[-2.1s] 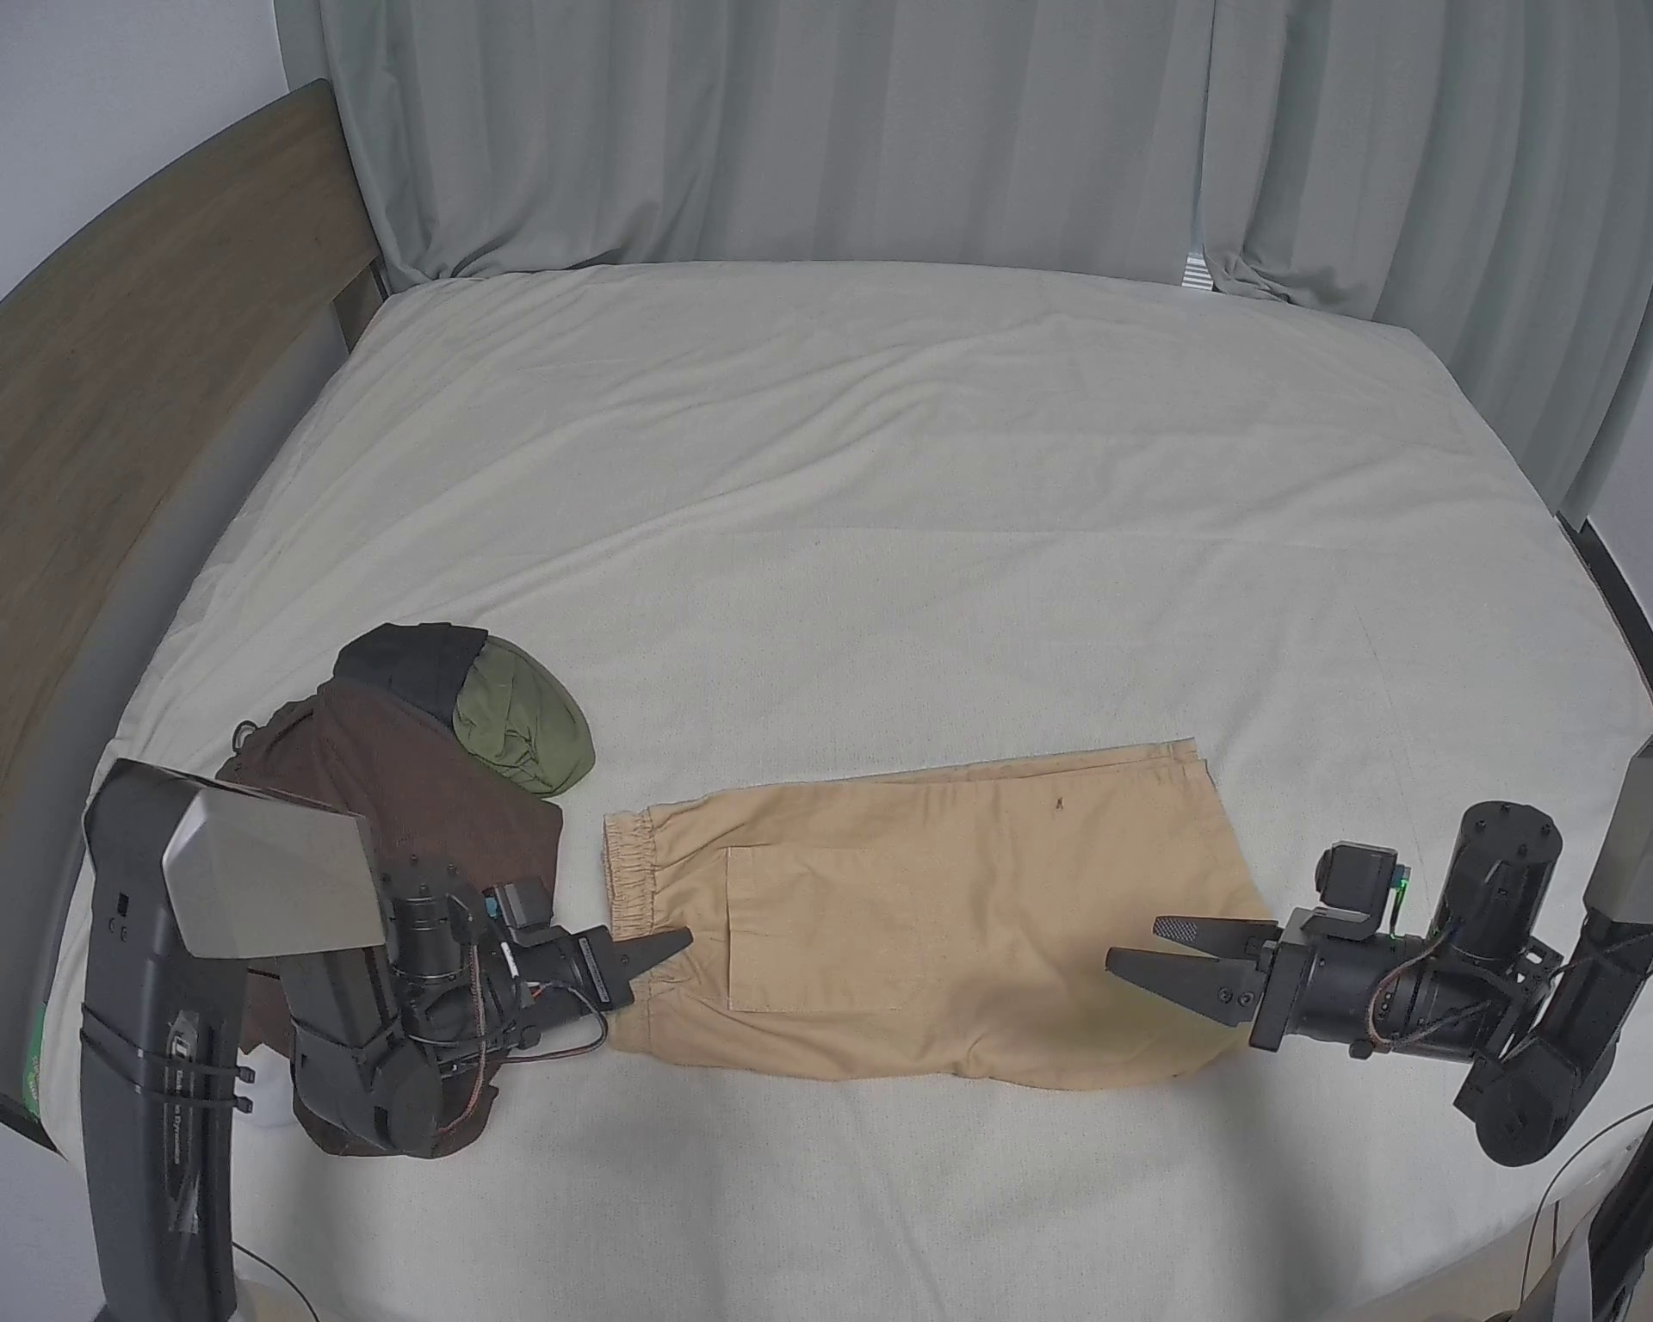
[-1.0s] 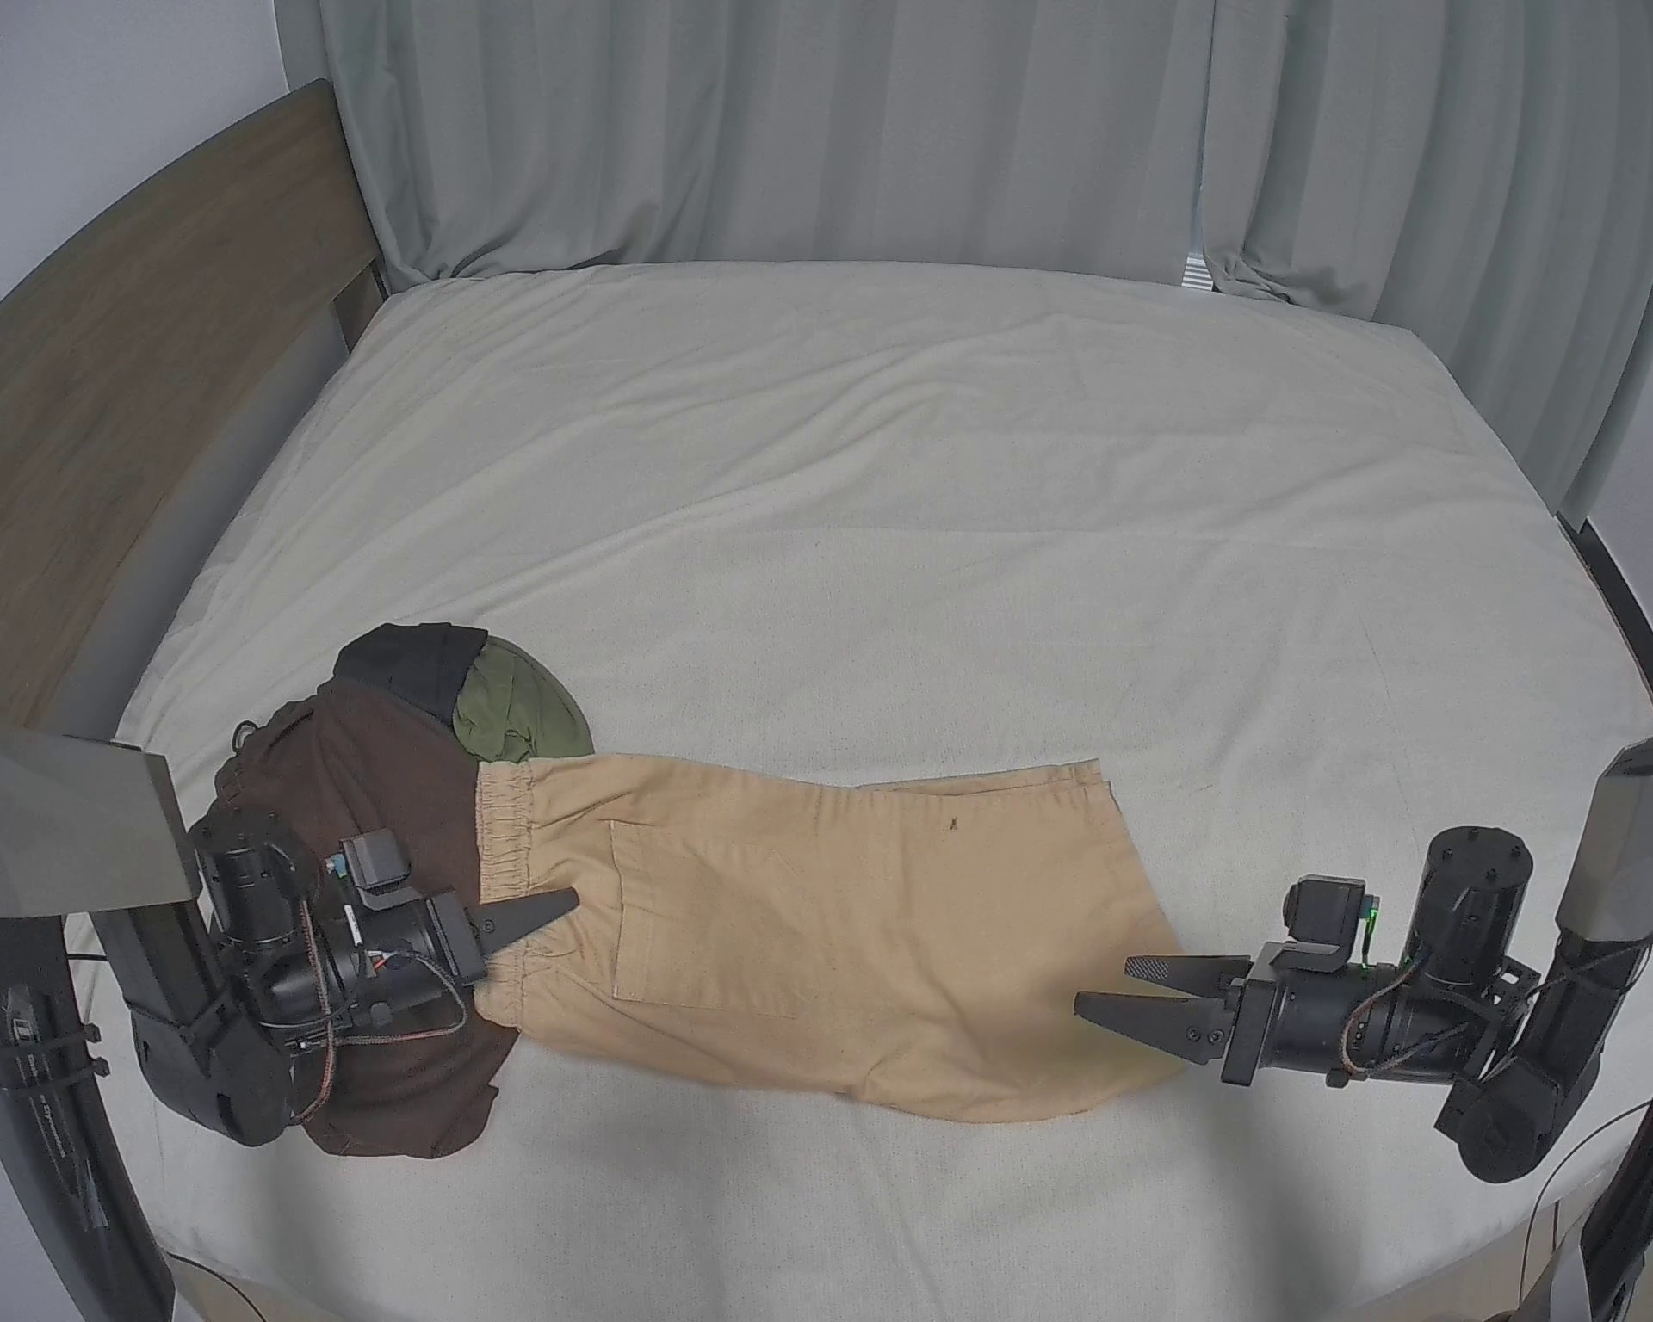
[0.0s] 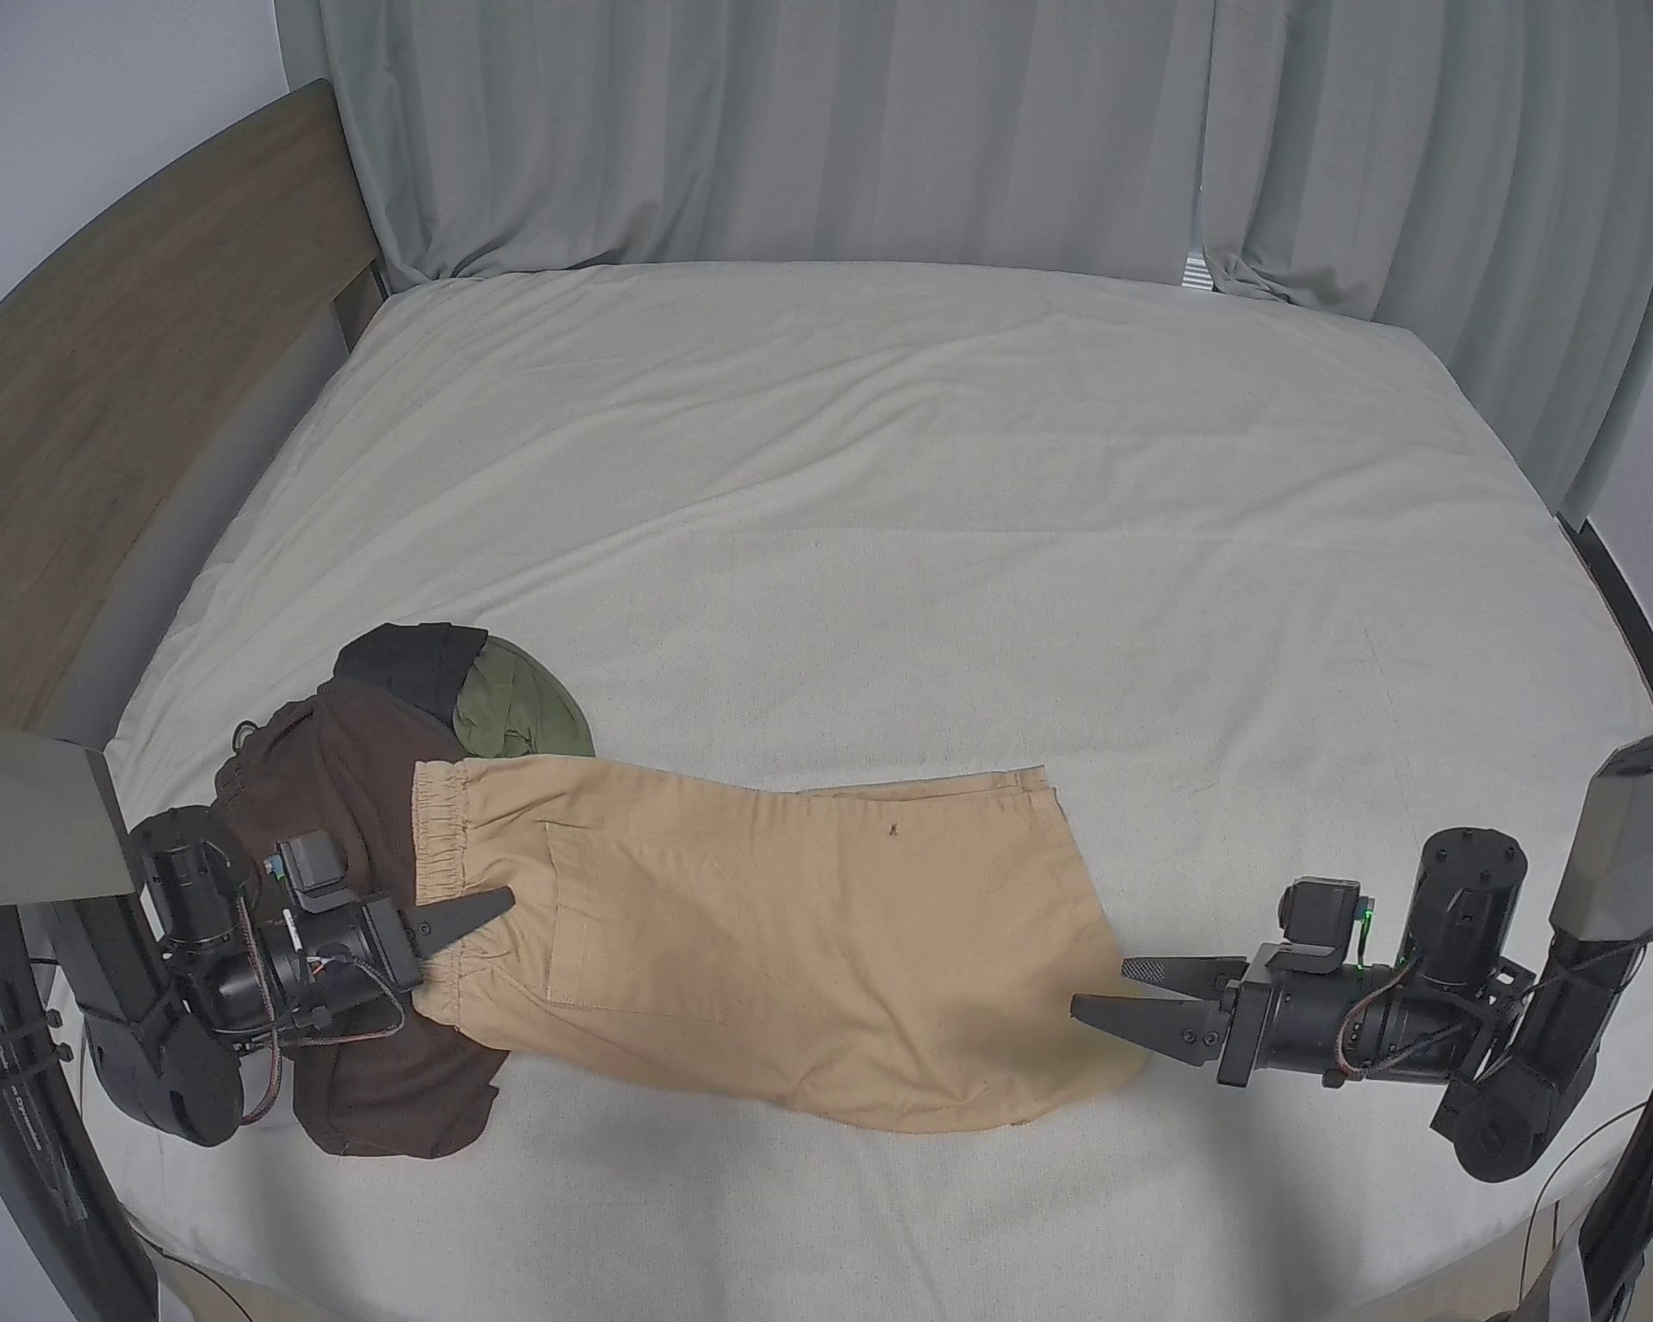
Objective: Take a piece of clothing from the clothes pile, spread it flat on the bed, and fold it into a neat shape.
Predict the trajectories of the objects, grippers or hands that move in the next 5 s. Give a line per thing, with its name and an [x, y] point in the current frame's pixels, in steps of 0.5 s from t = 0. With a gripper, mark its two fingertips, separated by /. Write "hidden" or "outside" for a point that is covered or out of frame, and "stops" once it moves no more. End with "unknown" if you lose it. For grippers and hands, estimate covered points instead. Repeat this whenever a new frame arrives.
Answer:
tan shorts: [775, 937] [823, 930] [878, 921] [921, 922] [940, 936] [951, 951] [955, 956] stops
robot's left gripper: [499, 894]/[504, 893] [576, 878]/[582, 878] [720, 812]/[728, 810] [827, 806]/[835, 805] [903, 841]/[912, 839] [950, 895]/[959, 893] [931, 902]/[993, 890] [869, 895]/[942, 890] [698, 828]/[780, 853] [527, 820]/[605, 898] [486, 877]/[558, 969]
robot's right gripper: [1078, 997]/[1129, 960] [1080, 994]/[1131, 950] [1098, 963]/[1149, 925] [1139, 906]/[1192, 874] [1145, 882]/[1198, 854] [1150, 868]/[1203, 842] [1150, 867]/[1203, 841] [1146, 880]/[1200, 852] [1138, 897]/[1192, 868] [1124, 926]/[1185, 898] [1112, 983]/[1182, 967]

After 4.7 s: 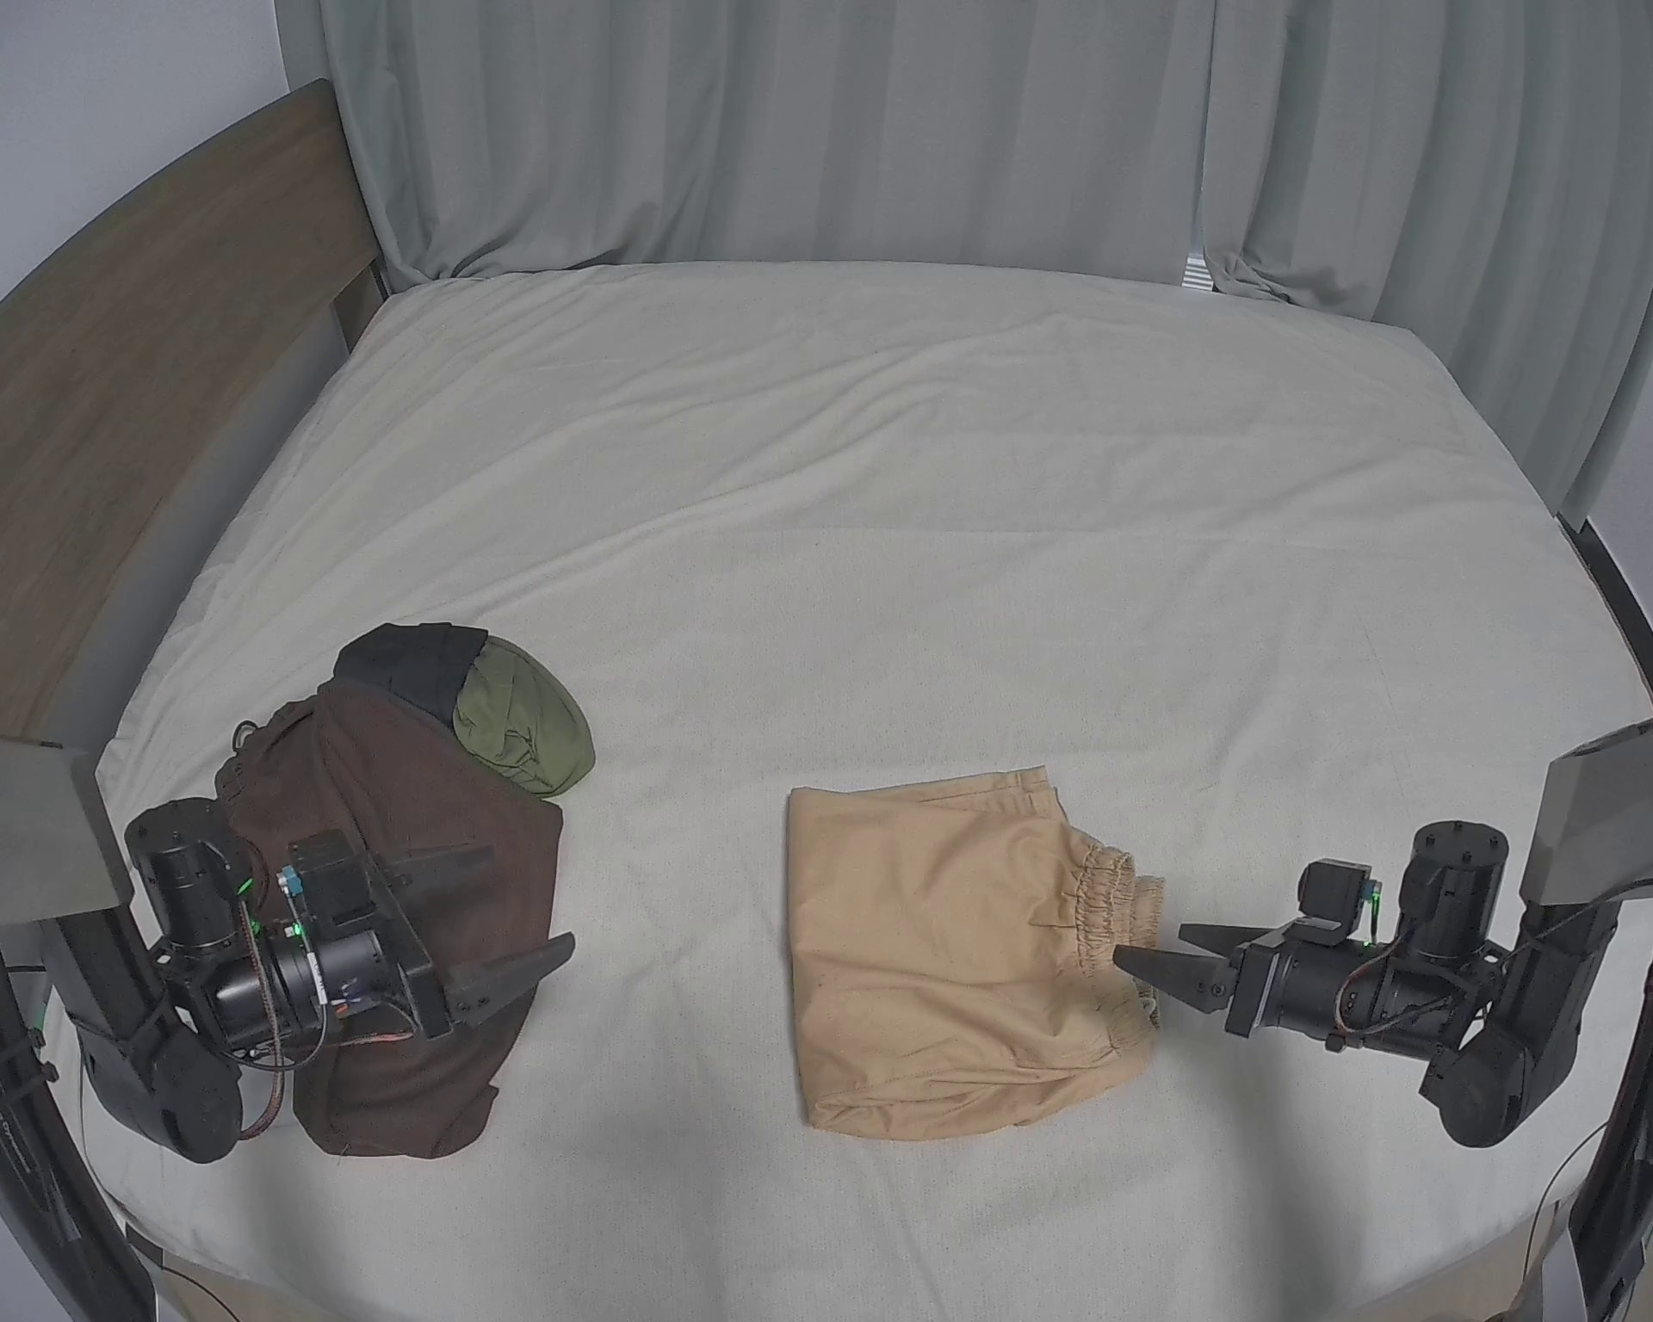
tan shorts: [963, 958] [963, 958] [963, 958] [962, 957] [959, 954] [953, 940] [945, 919] [936, 869] [924, 775] [928, 709] [933, 660]
robot's left gripper: [495, 846]/[569, 937] [487, 880]/[559, 973] [489, 887]/[561, 981] [488, 887]/[560, 980] [490, 889]/[562, 982] [493, 888]/[565, 983] [506, 893]/[578, 991] [511, 896]/[583, 994] [512, 897]/[584, 996] stops
robot's right gripper: [1121, 944]/[1186, 922] [1102, 1007]/[1173, 993] [1065, 1023]/[1134, 1021] [1022, 1016]/[1090, 1020] [1049, 1015]/[1061, 1015] [1040, 1006]/[1052, 1007] [1011, 940]/[1022, 938] [1000, 851]/[1008, 849] [986, 712]/[992, 713] [1003, 581]/[1007, 585] [989, 593]/[994, 596]

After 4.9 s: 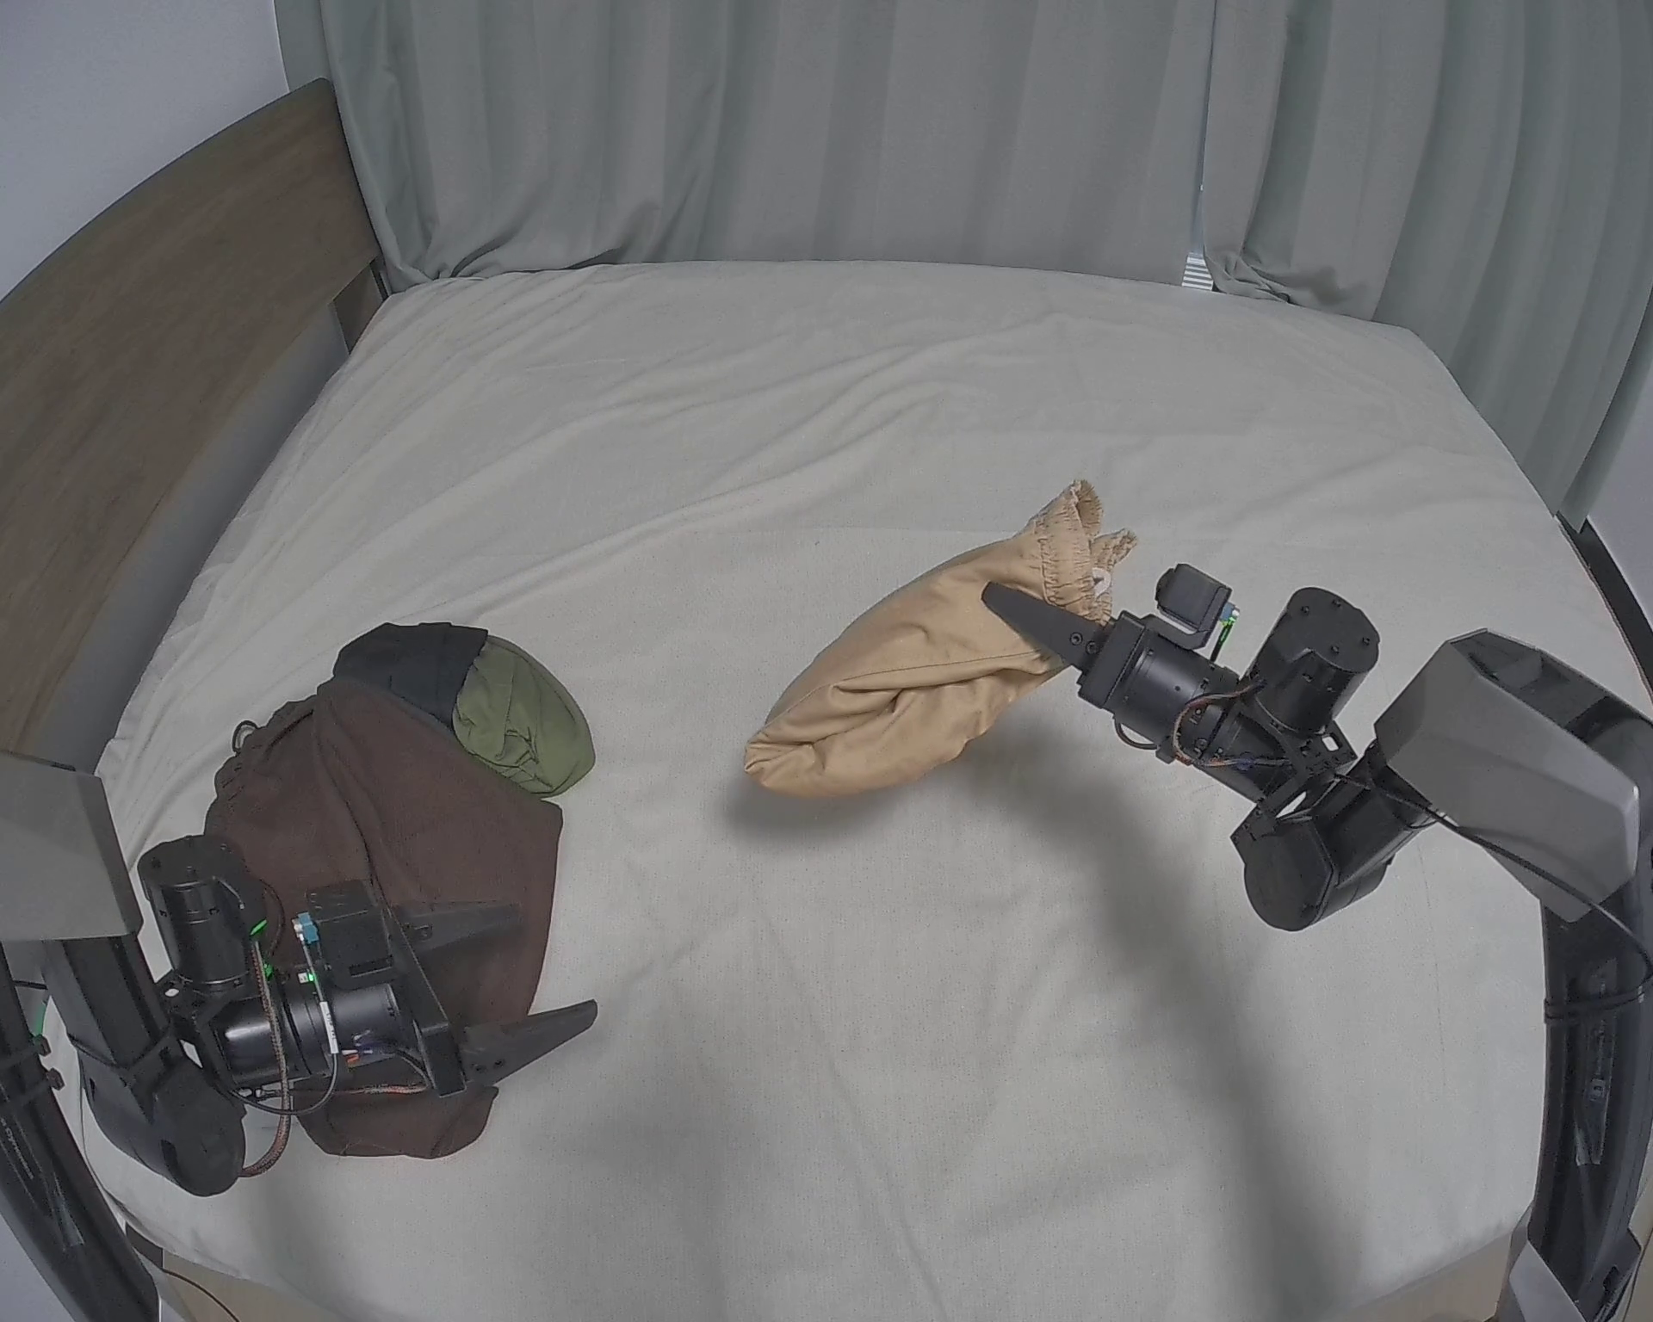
tan shorts: [935, 661] [927, 658] [919, 655] [913, 686] [920, 727] [928, 738] stops
robot's left gripper: [517, 906]/[589, 1005] [532, 919]/[602, 1019] [534, 922]/[605, 1022] [536, 931]/[607, 1029] [536, 931]/[607, 1030] [536, 928]/[606, 1027] [536, 925]/[606, 1024] [536, 924]/[606, 1024] [538, 926]/[609, 1026] [542, 926]/[612, 1027] [567, 901]/[635, 1032]
robot's right gripper: [994, 586]/[999, 589] [978, 559]/[983, 564] [978, 497]/[982, 502] [970, 648]/[976, 653] [983, 757]/[988, 760] [974, 794]/[1010, 810] [953, 920]/[998, 918] [944, 719]/[970, 736] [975, 707]/[1000, 727] [982, 737]/[1008, 756] [1060, 665]/[1089, 673]

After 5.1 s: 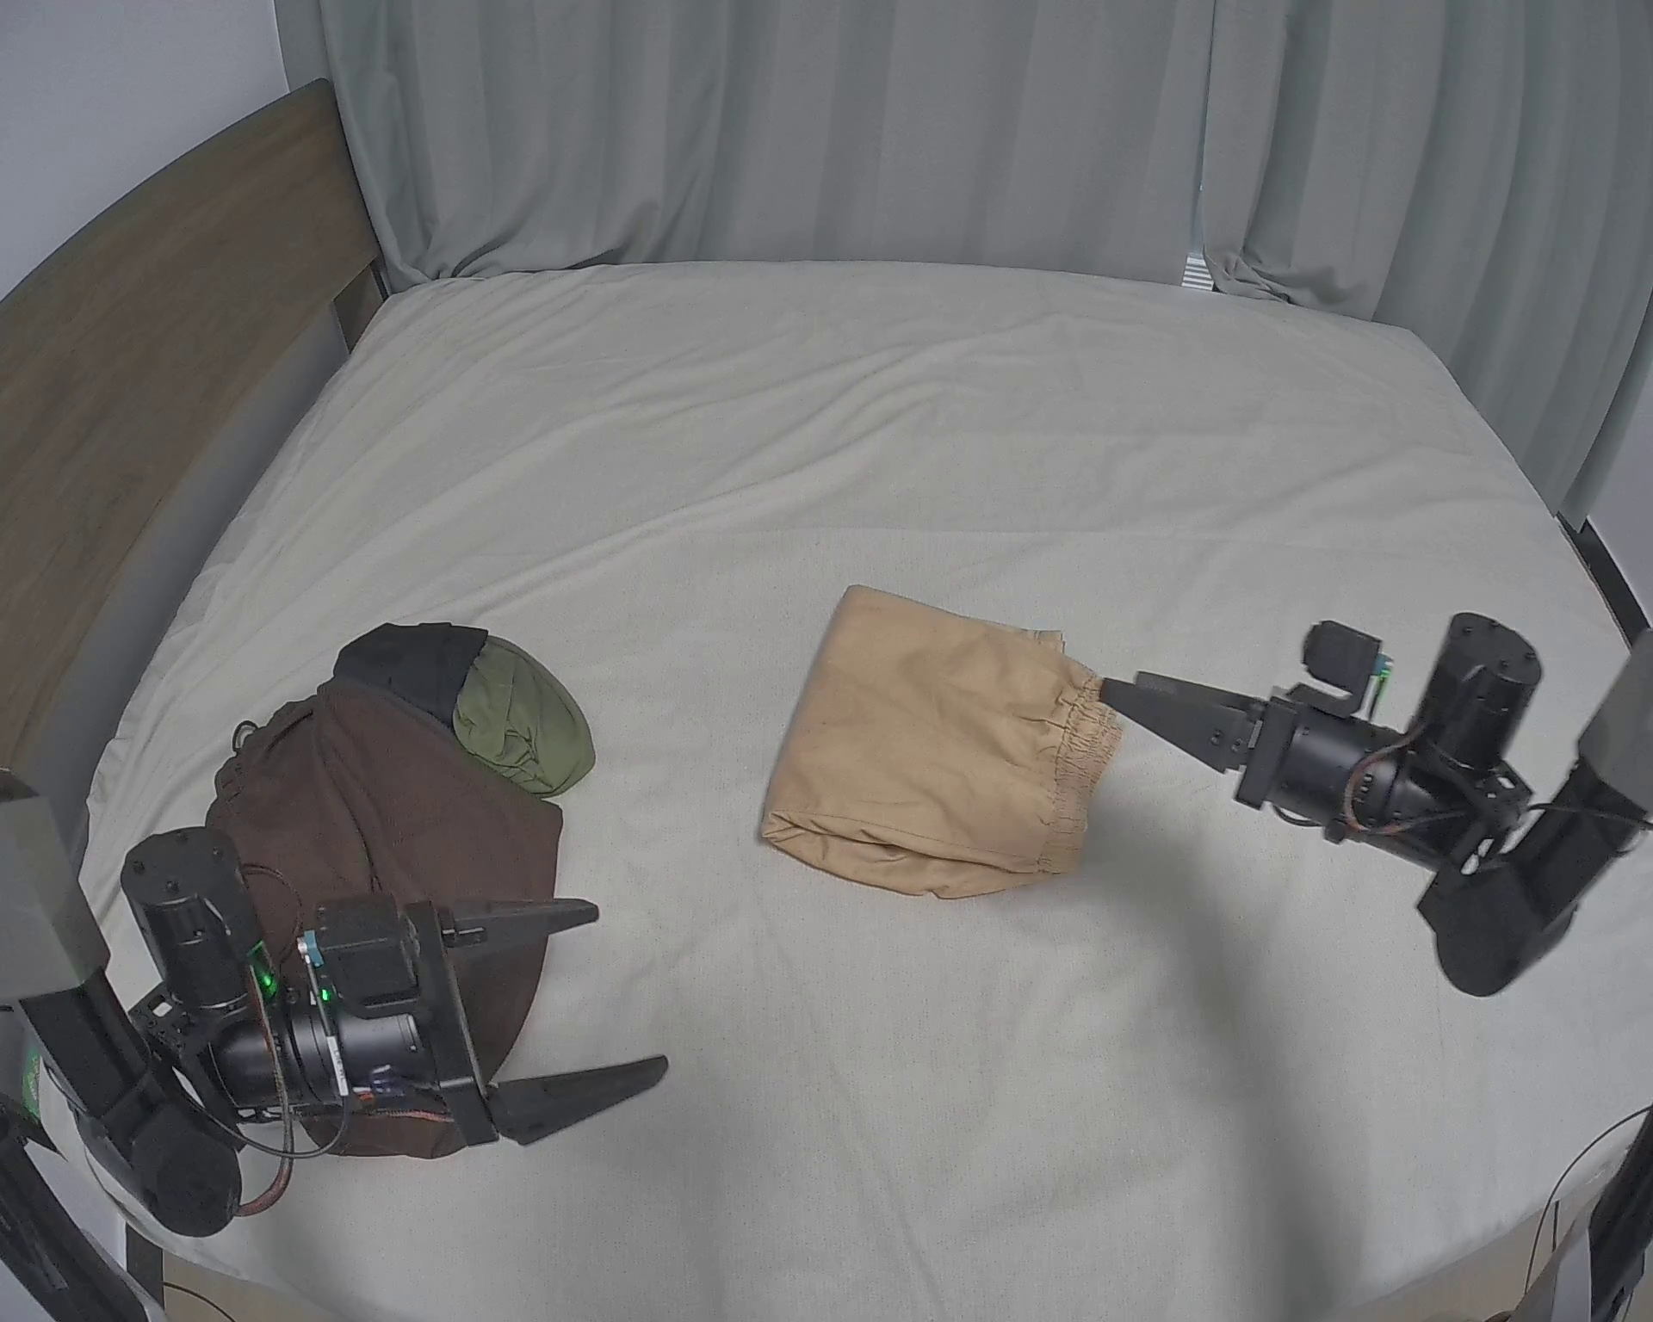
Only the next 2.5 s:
robot's left gripper: [590, 909]/[654, 1056] [646, 1010]/[690, 1253] [438, 924]/[517, 1212] [248, 1057]/[339, 1309] [141, 1107]/[255, 1281] [71, 1101]/[185, 1167]
robot's right gripper: [1104, 681]/[1139, 674] [1410, 787]/[1463, 711] [1544, 1045]/[1589, 904] [1537, 1160]/[1610, 1027] [1567, 1083]/[1651, 1020] [1559, 1102]/[1646, 1040]

